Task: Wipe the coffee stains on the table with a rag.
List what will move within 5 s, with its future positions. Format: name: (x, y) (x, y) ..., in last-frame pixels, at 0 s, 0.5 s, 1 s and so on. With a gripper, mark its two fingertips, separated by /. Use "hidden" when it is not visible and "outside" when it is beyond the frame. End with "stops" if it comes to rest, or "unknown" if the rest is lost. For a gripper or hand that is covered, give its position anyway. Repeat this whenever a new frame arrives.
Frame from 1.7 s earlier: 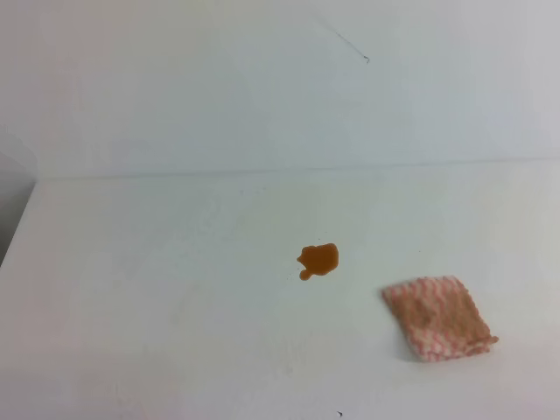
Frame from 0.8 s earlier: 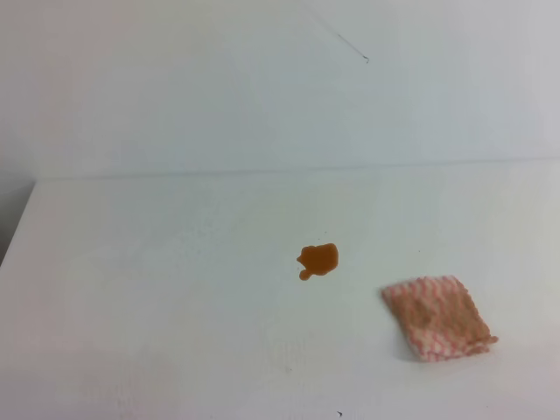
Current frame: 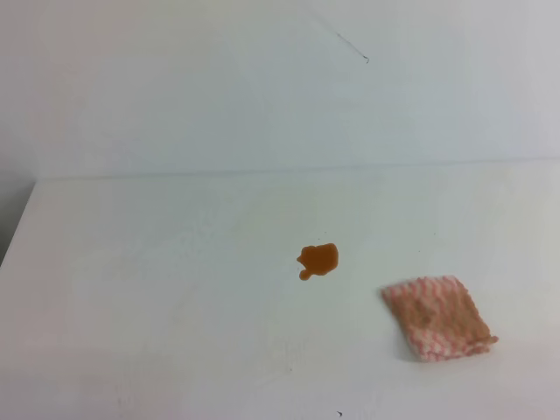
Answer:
black robot gripper: outside outside outside outside outside (558, 346)/(553, 327) (486, 334)/(465, 309) (439, 325)/(426, 305) (428, 322)/(420, 303) (424, 320)/(420, 305) (419, 317)/(415, 304)

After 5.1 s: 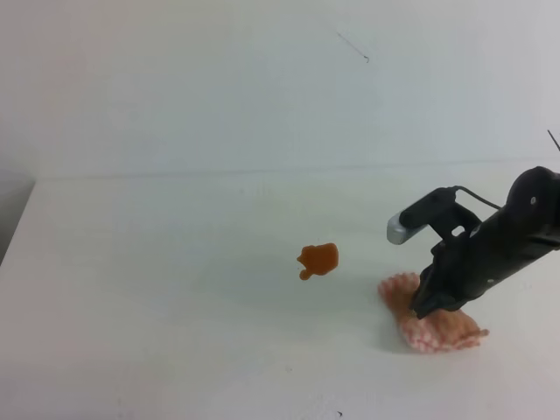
pink and white stained rag: (431, 313) (412, 239) (394, 214) (409, 240) (404, 242) (395, 239) (393, 231) (383, 228) (324, 259) (358, 259) (442, 255)
black robot gripper: (418, 316)/(414, 304) (400, 248)/(397, 234) (382, 224)/(379, 212) (389, 237)/(384, 225) (381, 237)/(376, 225) (371, 234)/(366, 223) (369, 230)/(365, 219) (359, 230)/(355, 219) (299, 267)/(293, 256) (327, 262)/(320, 252) (408, 241)/(398, 231)

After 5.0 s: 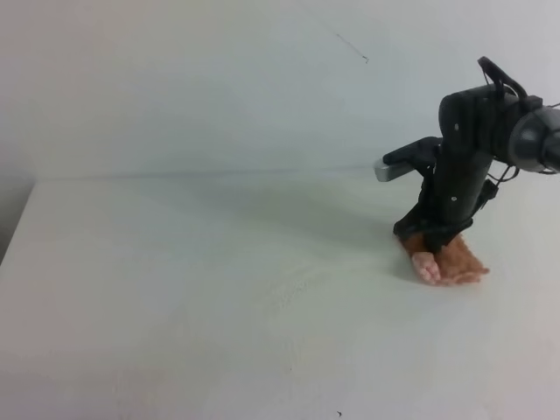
pink and white stained rag: (442, 255) (277, 332) (250, 314) (364, 247) (416, 269) (404, 332) (393, 339) stops
black robot gripper: (408, 241)/(398, 231) (243, 343)/(234, 333) (210, 341)/(198, 332) (318, 268)/(307, 256) (375, 283)/(366, 270) (377, 330)/(373, 313) (386, 276)/(396, 245) outside outside outside outside

